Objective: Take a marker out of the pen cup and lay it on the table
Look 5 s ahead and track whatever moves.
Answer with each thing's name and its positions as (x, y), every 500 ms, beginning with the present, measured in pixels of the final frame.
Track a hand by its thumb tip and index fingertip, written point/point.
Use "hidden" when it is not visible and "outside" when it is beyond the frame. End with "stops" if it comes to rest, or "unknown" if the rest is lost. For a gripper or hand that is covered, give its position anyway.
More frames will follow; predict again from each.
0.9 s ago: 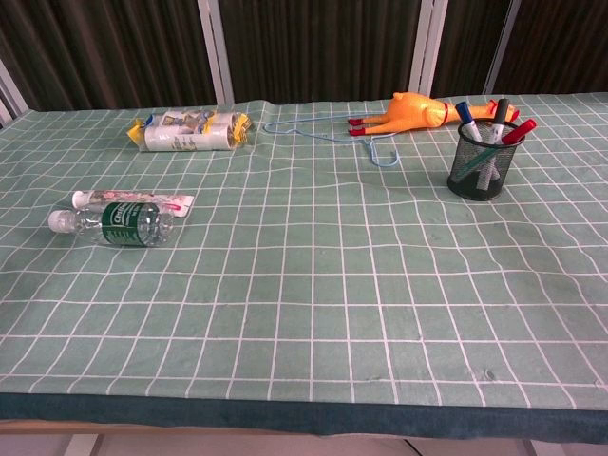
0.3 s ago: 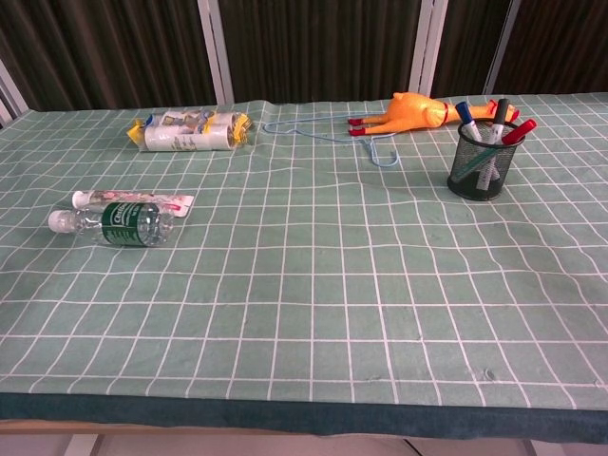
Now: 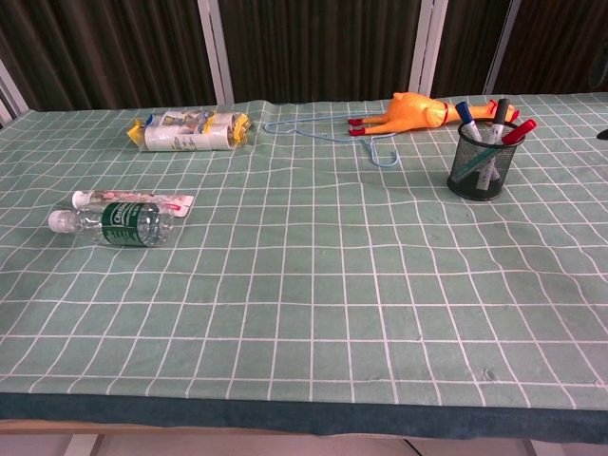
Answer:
red-capped marker: (494, 151) (494, 151) (494, 151) (494, 149) (497, 150) (499, 151) (499, 150) (498, 143) (473, 99) (417, 123) (382, 187)
right robot hand: (597, 137)/(593, 84) (523, 150)/(520, 113) (512, 140)/(509, 118) (515, 137)/(514, 123) (520, 139)/(519, 124) (524, 139)/(523, 126) (524, 137)/(522, 125) (523, 129)/(521, 116) (503, 79)/(502, 60) (453, 101)/(448, 85) (417, 165)/(410, 155)

